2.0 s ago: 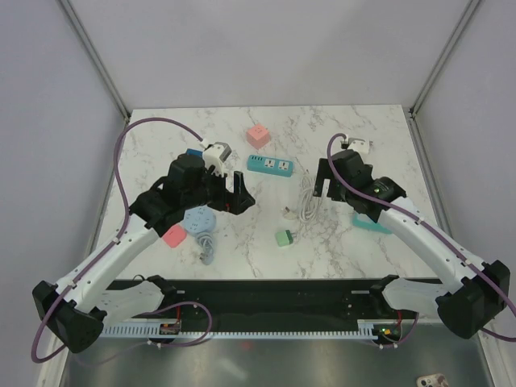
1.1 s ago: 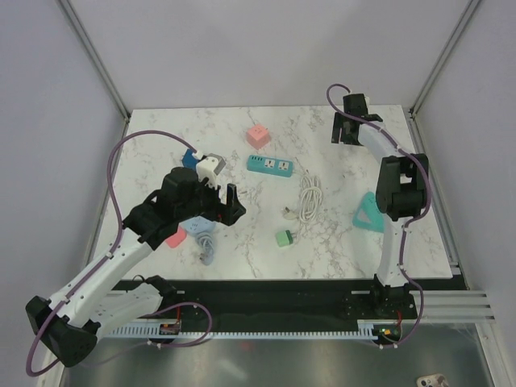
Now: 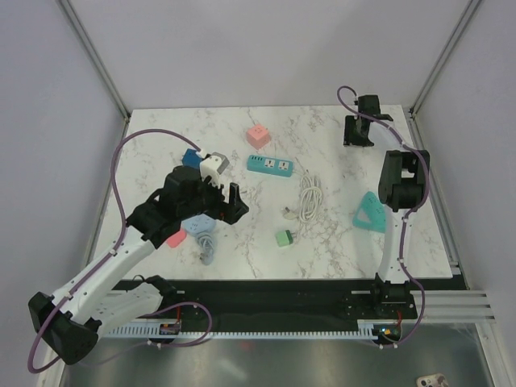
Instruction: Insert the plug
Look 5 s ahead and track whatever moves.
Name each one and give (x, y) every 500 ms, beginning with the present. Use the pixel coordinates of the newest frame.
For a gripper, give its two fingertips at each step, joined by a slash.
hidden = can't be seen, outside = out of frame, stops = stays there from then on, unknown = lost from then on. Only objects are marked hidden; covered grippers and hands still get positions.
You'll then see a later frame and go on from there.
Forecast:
white cube plug adapter: hidden (307, 165) (280, 182) (267, 193) (263, 193) (259, 197) (257, 203) (257, 202) (261, 202) hidden hidden
robot's left gripper: (225, 197)/(248, 208) (233, 174)/(254, 194) (249, 166)/(262, 200) (255, 173)/(267, 208) (263, 181)/(270, 205) (260, 188)/(267, 209) (256, 194)/(263, 213) (256, 195)/(263, 214) (254, 187)/(267, 216) (250, 165)/(269, 179) (248, 132)/(248, 132)
robot's right gripper: (347, 144)/(361, 145) (294, 161)/(301, 163) (280, 189)/(277, 187) (270, 196)/(264, 197) (264, 196)/(259, 198) (260, 194)/(261, 194) (265, 195)/(276, 191) (252, 203)/(265, 198) (259, 203)/(268, 200) (305, 190)/(315, 189) (306, 194)/(315, 193)

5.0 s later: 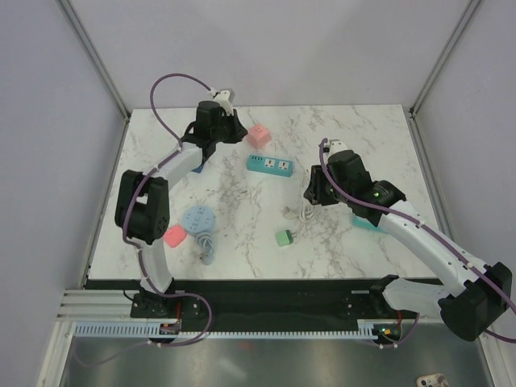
teal rectangular power strip: (270, 165) (270, 166) (270, 172) (268, 184) (267, 188) (267, 188) (267, 188) (267, 188) (267, 188) (266, 187) (262, 183)
robot's left gripper: (248, 132)/(248, 132) (253, 149)/(253, 149) (255, 156)/(255, 156) (257, 184)/(257, 184) (219, 165)/(239, 167) (205, 186)/(228, 192) stops
robot's right gripper: (306, 194)/(315, 193) (306, 194)/(315, 193) (310, 195)/(320, 193) (313, 185)/(324, 183) (290, 178)/(299, 174) (275, 172)/(282, 166) (282, 174)/(289, 169) (281, 178)/(287, 173) (281, 178)/(288, 174) (282, 180)/(289, 176) (278, 179)/(285, 174)

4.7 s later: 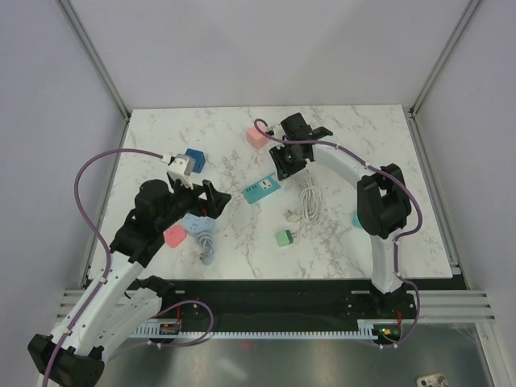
white cube plug adapter: (283, 178) (277, 172) (272, 168) hidden hidden hidden (266, 161) (265, 160) (265, 161) (266, 162) hidden
teal rectangular power strip: (265, 186) (260, 181) (255, 177) (255, 177) (255, 177) (253, 173) (249, 169) (248, 168) (248, 167) (250, 169) (262, 170)
white coiled cable: (308, 202) (306, 195) (304, 189) (304, 189) (304, 189) (303, 187) (300, 182) (300, 181) (299, 181) (299, 181) (306, 187)
robot's left gripper: (206, 187)/(230, 194) (205, 187)/(229, 194) (204, 186)/(228, 193) (211, 186)/(233, 185) (216, 180)/(237, 177) (216, 180)/(236, 177) (217, 179)/(229, 177) (233, 151)/(233, 151) (232, 161)/(232, 161) (239, 165)/(239, 165) (233, 156)/(238, 154)
robot's right gripper: (280, 179)/(288, 175) (273, 176)/(280, 171) (269, 171)/(277, 166) (272, 181)/(285, 174) (267, 167)/(278, 161) (265, 161)/(271, 158) (260, 156)/(267, 153) (259, 156)/(266, 152) (258, 156)/(265, 153) (264, 160)/(271, 157) (285, 176)/(293, 174)

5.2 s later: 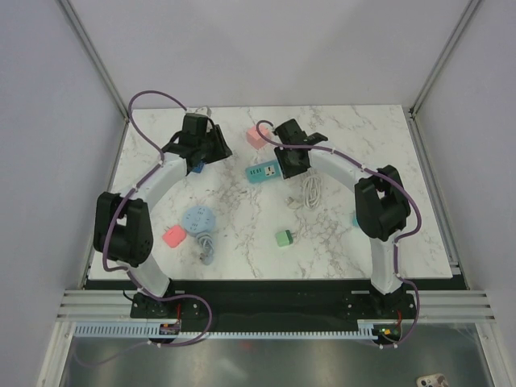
green plug adapter: (284, 238) (284, 238) (284, 238) (284, 238) (284, 238) hidden (284, 238) (288, 229) (291, 177) (291, 164) (287, 161)
robot's left gripper: (222, 155)/(231, 152) (194, 159)/(211, 152) (190, 163)/(207, 156) (207, 183)/(224, 182) (259, 221)/(274, 232) (282, 225)/(292, 241) (285, 230)/(292, 245) (289, 228)/(295, 235) (290, 176)/(296, 171) (290, 164)/(292, 155) (285, 162)/(287, 152)
robot's right gripper: (287, 176)/(294, 174) (291, 174)/(299, 171) (287, 155)/(301, 151) (300, 184)/(315, 181) (314, 183)/(341, 186) (338, 162)/(367, 168) (343, 163)/(372, 168) (338, 164)/(367, 167) (319, 163)/(342, 161) (287, 174)/(307, 168) (282, 172)/(298, 168)

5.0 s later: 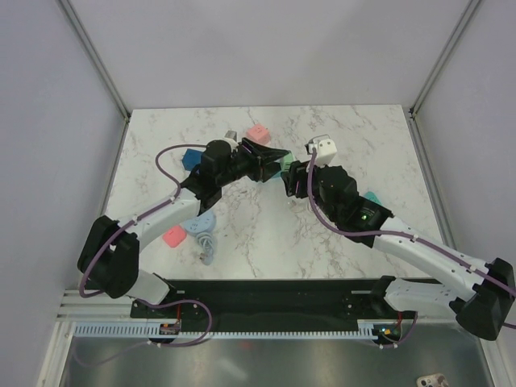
green plug adapter: (287, 161) (284, 159) (285, 157) (297, 166) (306, 179) (302, 185) (296, 184) (290, 184) (284, 187) stops
teal rectangular power strip: (273, 170) (273, 170) (273, 170) (273, 170) (273, 170) (273, 170) (277, 180) (280, 192) stops
robot's left gripper: (285, 162)/(287, 152) (284, 164)/(285, 153) (284, 168)/(286, 152) (267, 165)/(272, 153) (250, 151)/(250, 151) (254, 158)/(254, 158) (267, 181)/(267, 181) (253, 180)/(253, 180) (215, 173)/(232, 165) (209, 182)/(228, 175) (208, 182)/(228, 175)
robot's right gripper: (282, 172)/(298, 168) (280, 166)/(290, 163) (281, 162)/(287, 161) (305, 168)/(311, 168) (306, 187)/(313, 187) (302, 191)/(308, 190) (297, 184)/(304, 184) (286, 185)/(292, 186) stops

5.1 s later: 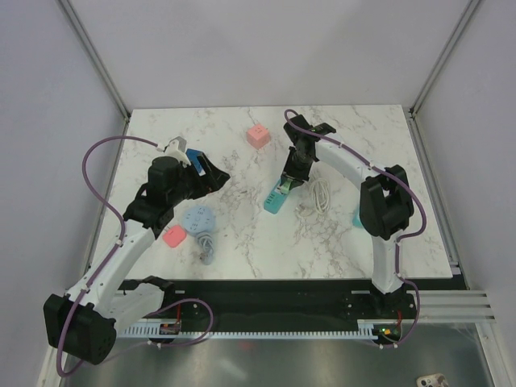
green plug adapter: (285, 186) (282, 186) (285, 185) (285, 186) (284, 187) (283, 186) (282, 187) (280, 188) (280, 186) (285, 169) (288, 153)
teal rectangular power strip: (280, 192) (280, 192) (280, 192) (280, 192) (280, 192) (279, 192) (278, 193) (277, 193) (277, 193) (280, 173) (284, 158)
white coiled cable: (318, 197) (318, 197) (318, 197) (318, 197) (318, 196) (318, 195) (317, 192) (315, 190) (315, 189) (315, 179) (320, 165)
robot's right gripper: (283, 185)/(289, 188) (281, 184)/(287, 187) (283, 184)/(289, 186) (283, 186)/(289, 189) (283, 187)/(289, 190) (282, 187)/(287, 189) (280, 187)/(286, 190) (278, 189)/(284, 191) (278, 188)/(284, 190) (284, 170)/(289, 172) (286, 149)/(295, 155)

